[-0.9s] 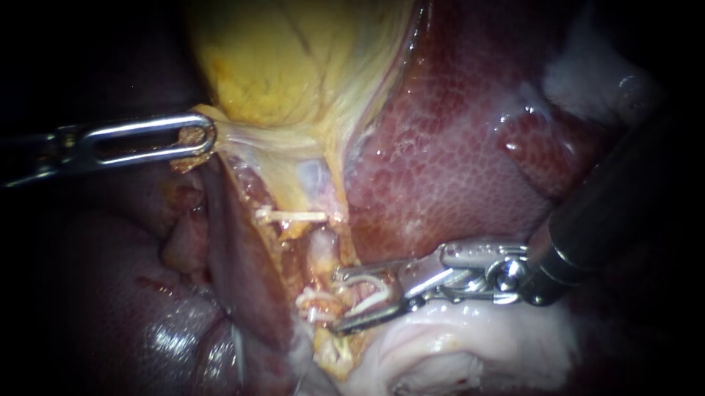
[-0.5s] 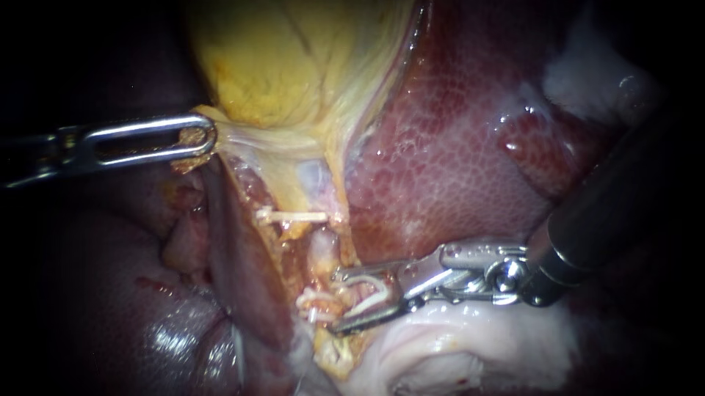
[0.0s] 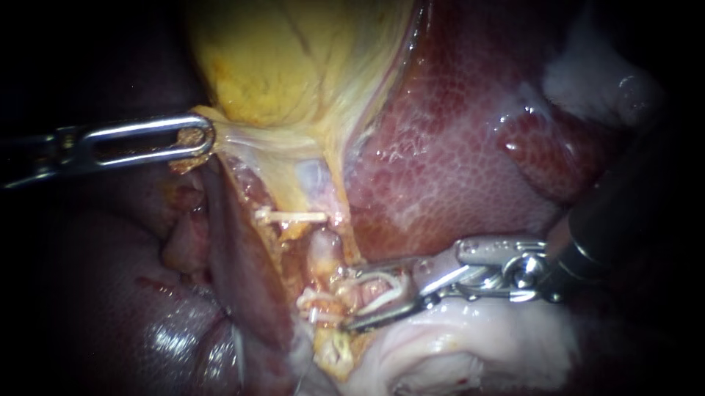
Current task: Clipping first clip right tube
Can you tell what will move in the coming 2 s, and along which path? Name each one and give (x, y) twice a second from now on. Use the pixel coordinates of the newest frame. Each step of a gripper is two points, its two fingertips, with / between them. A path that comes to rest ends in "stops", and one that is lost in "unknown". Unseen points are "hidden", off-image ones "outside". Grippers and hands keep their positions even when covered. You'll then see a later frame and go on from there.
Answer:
white surgical clip: (377, 293) (404, 278) (389, 282) (373, 285) (363, 287)
right gripper: (348, 272)/(344, 327) (376, 260)/(374, 311) (362, 262)/(358, 315) (348, 265)/(342, 318) (339, 266)/(333, 320)

